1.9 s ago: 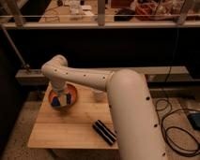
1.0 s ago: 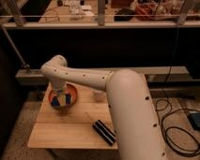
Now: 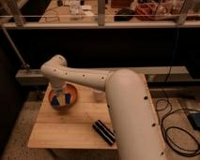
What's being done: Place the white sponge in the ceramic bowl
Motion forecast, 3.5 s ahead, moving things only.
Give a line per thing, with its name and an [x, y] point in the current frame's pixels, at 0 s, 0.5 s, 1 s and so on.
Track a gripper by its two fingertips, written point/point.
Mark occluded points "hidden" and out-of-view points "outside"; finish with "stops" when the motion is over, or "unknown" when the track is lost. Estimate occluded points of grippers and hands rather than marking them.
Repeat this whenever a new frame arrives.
robot's right gripper: [63, 102]/[62, 96] [63, 102]/[62, 96] [63, 103]/[61, 95] [63, 103]/[61, 94] [63, 104]/[61, 93] [63, 104]/[61, 92] [63, 106]/[61, 90] [63, 107]/[61, 90]

